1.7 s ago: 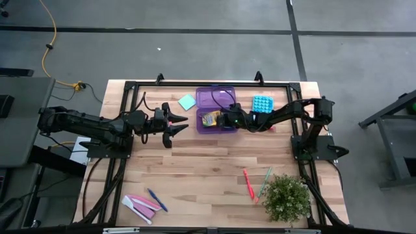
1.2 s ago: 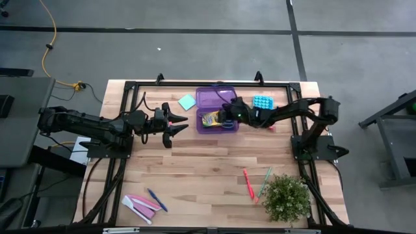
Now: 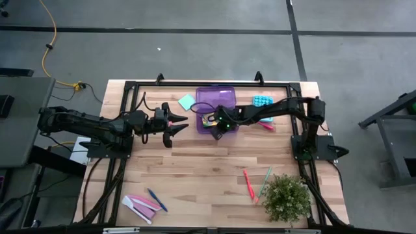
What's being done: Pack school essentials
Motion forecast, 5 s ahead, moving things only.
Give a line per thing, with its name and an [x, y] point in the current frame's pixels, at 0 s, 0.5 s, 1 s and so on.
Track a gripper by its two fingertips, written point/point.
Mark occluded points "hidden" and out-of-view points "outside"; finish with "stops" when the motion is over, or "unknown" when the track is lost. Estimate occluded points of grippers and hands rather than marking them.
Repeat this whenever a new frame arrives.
robot's left gripper: [188, 119]/[189, 124] [188, 119]/[189, 124] [188, 119]/[189, 124] [188, 119]/[189, 124] [188, 119]/[189, 124] [188, 119]/[189, 124] [188, 119]/[189, 124] [188, 119]/[188, 125] [188, 122]/[188, 128] [188, 120]/[188, 126] [179, 113]/[184, 120]
robot's right gripper: [217, 129]/[217, 129] [215, 126]/[215, 126] [209, 123]/[209, 123] [206, 128]/[206, 128] [205, 126]/[205, 126] [204, 122]/[204, 122] [203, 118]/[203, 118] [225, 120]/[225, 120] [230, 115]/[230, 115] stops

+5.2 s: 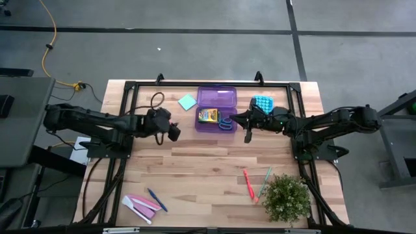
pink eraser: hidden [169, 124] [169, 125] [170, 125] [177, 121] [186, 115] [197, 121] [203, 126] [211, 119] [221, 112] hidden
robot's left gripper: [171, 118]/[177, 124] [166, 122]/[174, 125] [166, 123]/[174, 125] [169, 126]/[173, 127] [171, 128]/[174, 129] [181, 115]/[183, 116] [198, 123]/[199, 127] [205, 124]/[206, 128] [207, 115]/[208, 118] [219, 111]/[220, 114] [227, 113]/[228, 116]

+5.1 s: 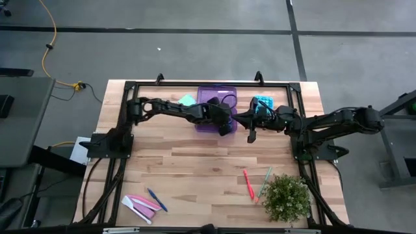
robot's left gripper: [226, 114]/[227, 117] [224, 113]/[226, 116] [224, 113]/[226, 115] [225, 111]/[228, 116] [215, 108]/[218, 114] [192, 122]/[193, 129] [179, 121]/[179, 128] stops
robot's right gripper: [231, 116]/[231, 116] [231, 116]/[231, 116] [231, 116]/[231, 116] [231, 117]/[231, 117] [231, 117]/[231, 117] [231, 117]/[231, 117] [231, 117]/[231, 117] [231, 117]/[231, 117] [258, 130]/[258, 130] [267, 129]/[270, 127] [269, 130]/[273, 126]

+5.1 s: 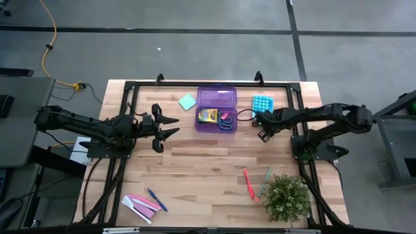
pink highlighter pen: hidden [262, 124] [262, 124] [263, 126] [259, 137] [224, 135] [215, 127] [218, 119] [218, 124] stops
robot's right gripper: [269, 130]/[273, 127] [268, 129]/[272, 126] [268, 133]/[271, 129] [269, 132]/[269, 132] [267, 146]/[267, 146] [224, 142]/[224, 141] [214, 127]/[214, 127] [223, 122]/[223, 122] [226, 128]/[226, 128] [227, 131]/[227, 130] [228, 131]/[229, 126]

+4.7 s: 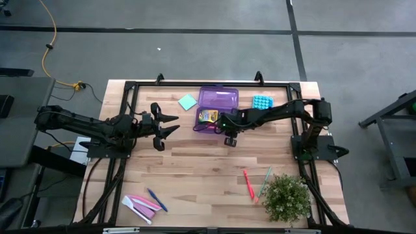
robot's right gripper: [227, 132]/[227, 129] [227, 131]/[229, 126] [229, 126]/[230, 120] [229, 126]/[230, 120] [229, 126]/[230, 120] [228, 126]/[229, 121] [241, 165]/[244, 161] [250, 184]/[254, 180] [244, 184]/[247, 180] [241, 182]/[245, 179] [241, 178]/[242, 178]

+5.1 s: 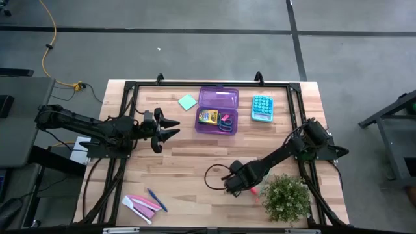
coral red highlighter pen: [246, 182] [230, 163] [217, 142] [211, 130] hidden hidden hidden hidden [214, 127] stops
robot's left gripper: [180, 123]/[180, 130] [180, 123]/[180, 129] [181, 128]/[181, 135] [187, 128]/[188, 135] [189, 124]/[189, 132] [188, 122]/[189, 129] [188, 122]/[189, 129] [188, 122]/[189, 129] [188, 122]/[189, 129] [183, 122]/[184, 129] [179, 121]/[180, 128]
robot's right gripper: [242, 177]/[242, 177] [229, 159]/[229, 159] [210, 144]/[210, 144] [212, 128]/[212, 128] [209, 130]/[209, 130] [211, 119]/[211, 119] [214, 124]/[214, 124] [213, 130]/[213, 130] [212, 130]/[213, 127] [226, 122]/[228, 118] [227, 130]/[228, 124]

